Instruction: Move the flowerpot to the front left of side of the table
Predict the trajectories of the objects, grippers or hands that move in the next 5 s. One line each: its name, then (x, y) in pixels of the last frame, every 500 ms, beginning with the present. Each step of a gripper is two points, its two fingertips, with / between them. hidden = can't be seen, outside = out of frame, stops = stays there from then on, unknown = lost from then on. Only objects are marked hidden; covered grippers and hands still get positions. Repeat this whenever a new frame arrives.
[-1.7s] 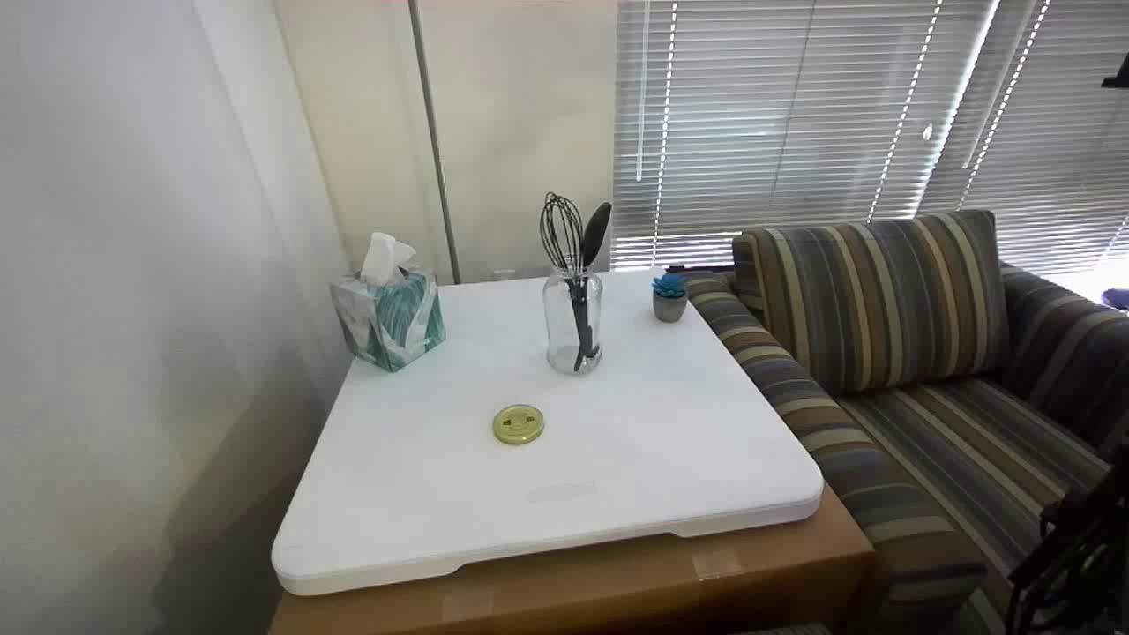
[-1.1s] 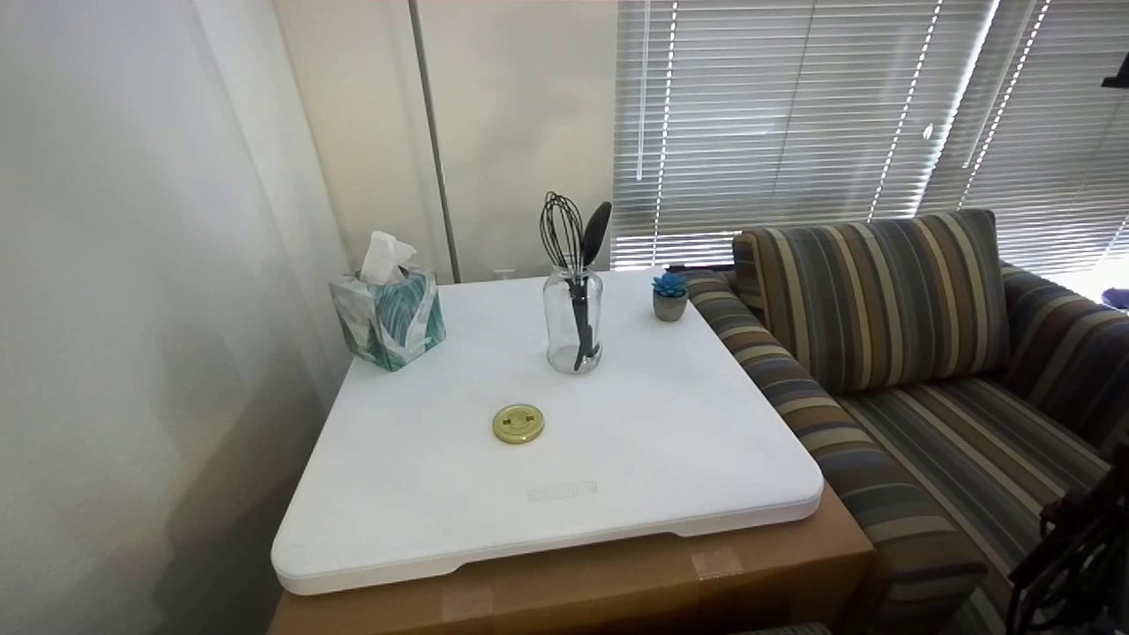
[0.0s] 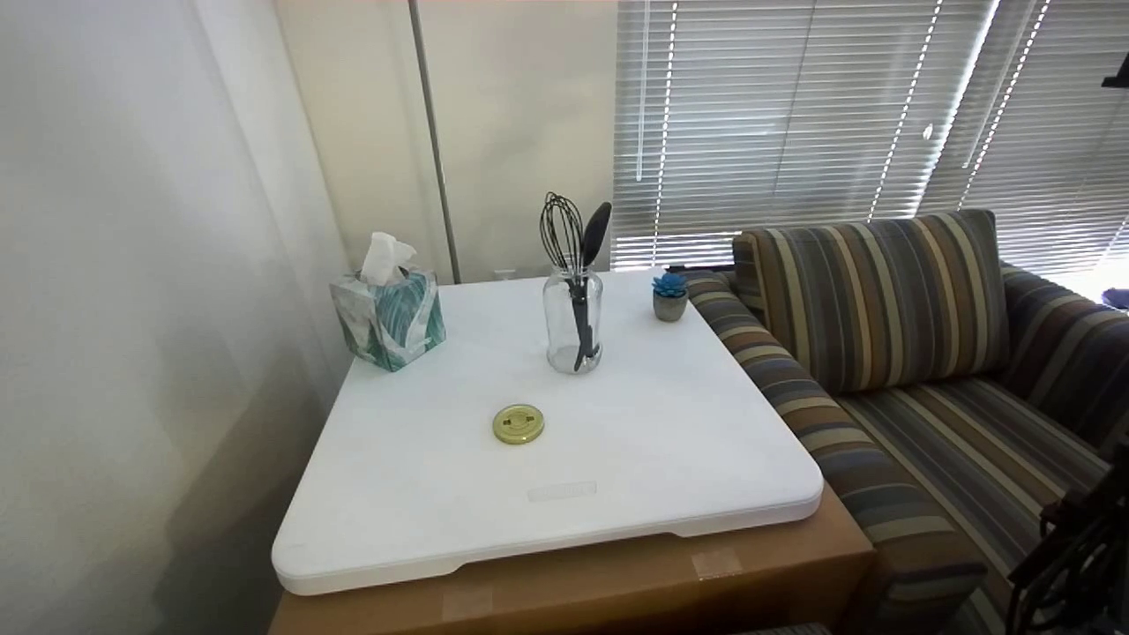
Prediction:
gripper: outside (927, 27)/(972, 7) (924, 18)/outside (833, 32)/(858, 31) (736, 96)/(746, 98) (728, 113)/(736, 114) (743, 163)/(752, 174) (710, 193)/(711, 206) (692, 221)/(687, 236) (690, 222)/(686, 238) (686, 270)/(676, 288)

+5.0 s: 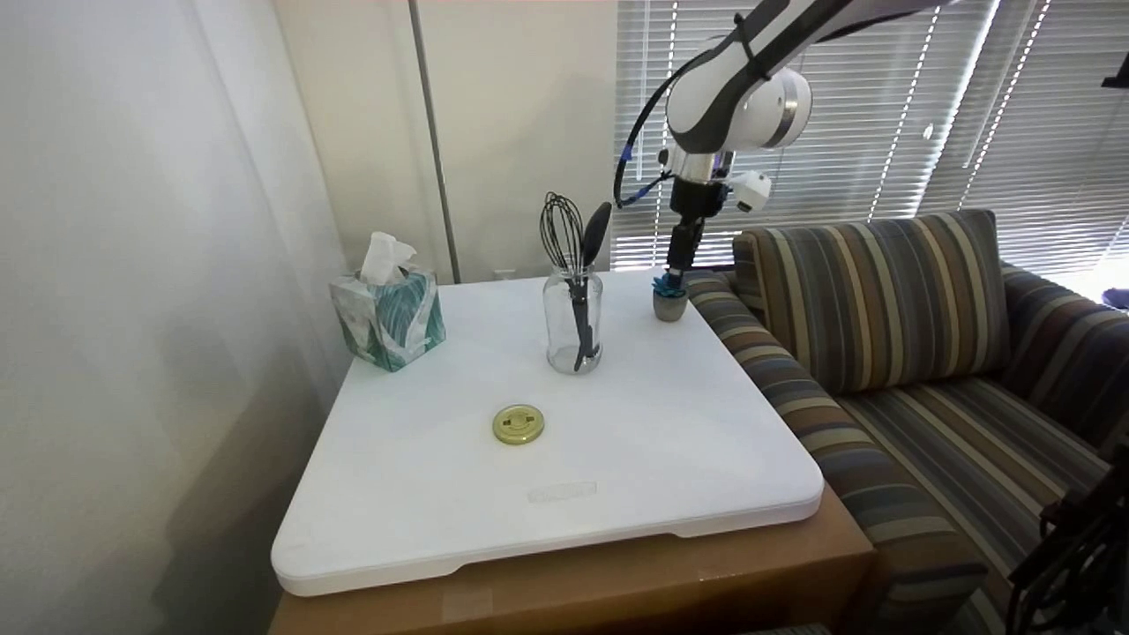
small flowerpot with blue succulent: (669, 298) (669, 295) (669, 296) (669, 296) (669, 296) (665, 294) (661, 292) (658, 277) (656, 254) (642, 228) (616, 192)
gripper: (686, 270)/(676, 288) (671, 280)/(658, 300) (671, 298)/(657, 315) (682, 299)/(665, 314) (684, 300)/(663, 318) (672, 296)/(650, 315) (662, 295)/(646, 309) (666, 295)/(650, 310) (662, 261)/(647, 278) (639, 228)/(624, 246) (617, 192)/(602, 212)

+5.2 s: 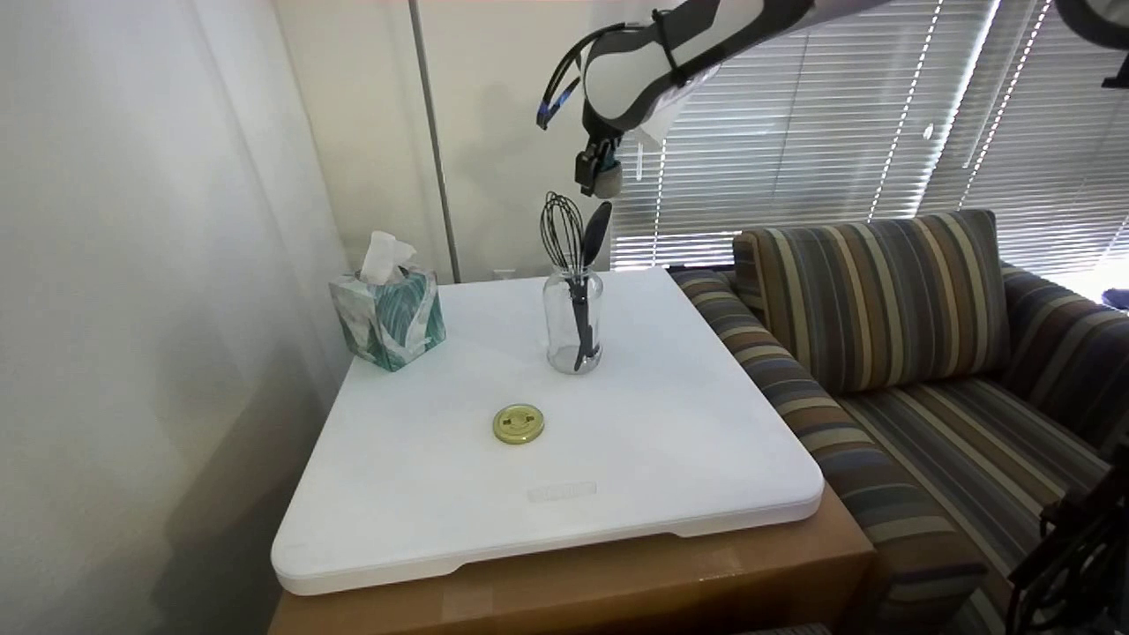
small flowerpot with blue succulent: (605, 176) (547, 143) (493, 123) (471, 153) (485, 213) (506, 235) (523, 305) (509, 360) (510, 348) (514, 321) (512, 284)
black wire whisk: (571, 275) (571, 275) (571, 275) (571, 275) (571, 275) (571, 275) (568, 277) (549, 281) (554, 280) stops
black serving spoon: (586, 282) (586, 282) (586, 282) (586, 282) (586, 282) (586, 282) (581, 284) (562, 287) (566, 288) stops
gripper: (602, 171)/(588, 193) (547, 122)/(535, 147) (474, 113)/(468, 137) (451, 151)/(456, 170) (460, 230)/(482, 243) (483, 254)/(517, 264) (498, 317)/(525, 329) (485, 382)/(506, 401) (488, 364)/(502, 385) (495, 327)/(505, 348) (494, 295)/(502, 316)

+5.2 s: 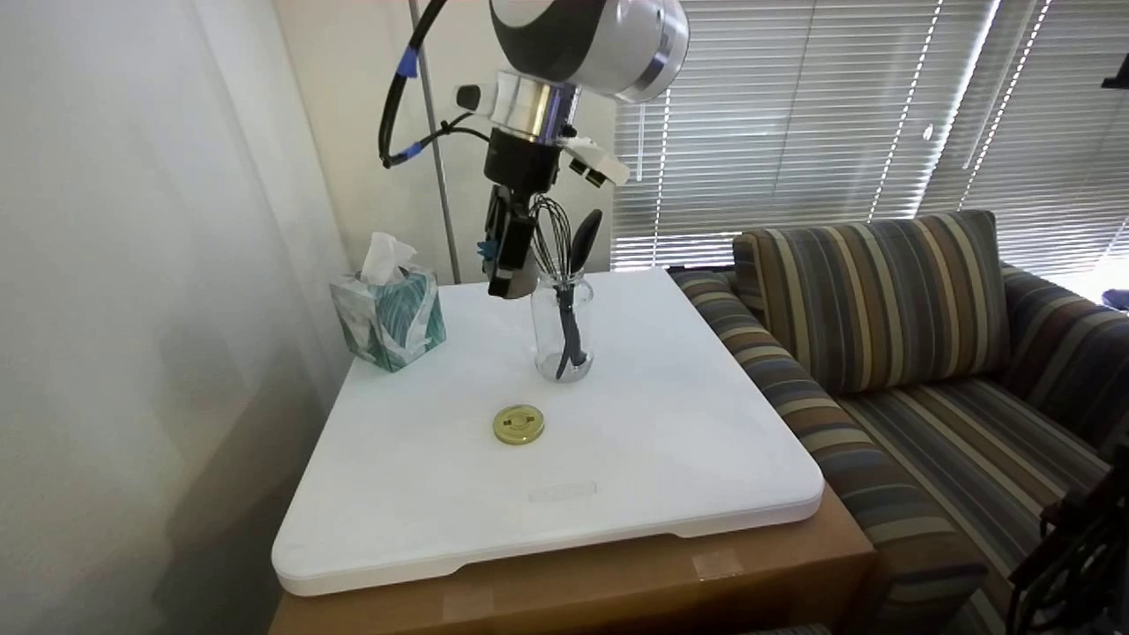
small flowerpot with blue succulent: (510, 266) (493, 253) (508, 324) (531, 391) (536, 426) (512, 430) (485, 425) (469, 422) stops
gripper: (491, 274)/(498, 295) (473, 259)/(486, 278) (484, 340)/(504, 357) (506, 414)/(529, 432) (516, 438)/(533, 460) (501, 441)/(506, 468) (466, 414)/(460, 445) (456, 418)/(452, 454) (459, 417)/(452, 453) (461, 407)/(449, 449) (464, 393)/(451, 441)

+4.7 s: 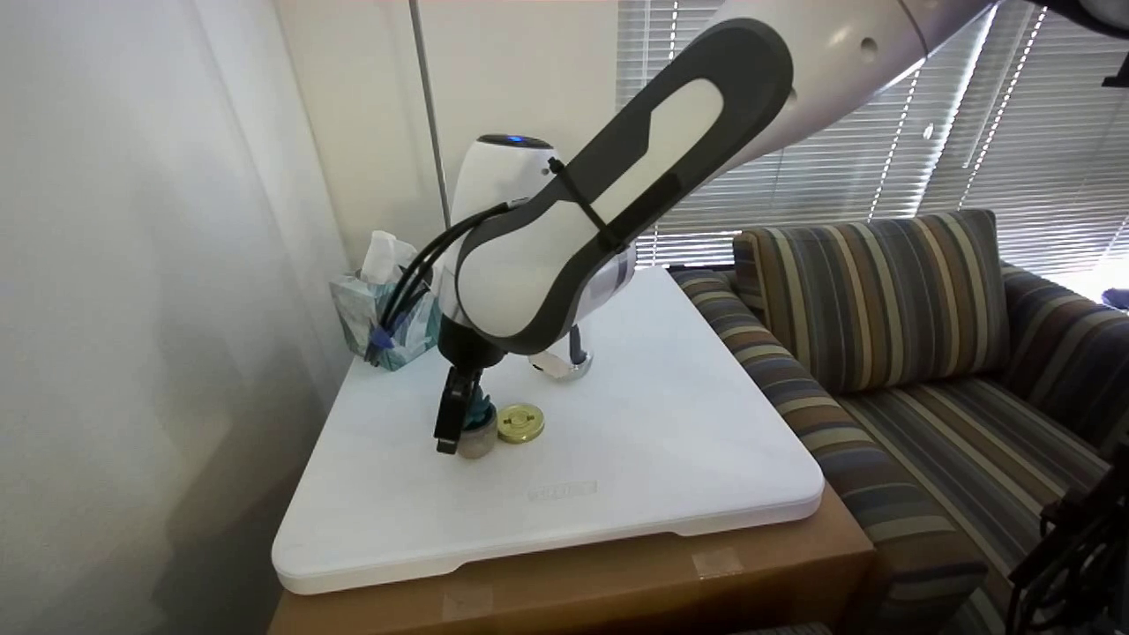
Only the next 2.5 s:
gripper: (462, 400)/(449, 449) (467, 384)/(455, 429) (461, 335)/(452, 366) (448, 277)/(441, 300) (478, 206)/(474, 220) (606, 108)/(601, 117)

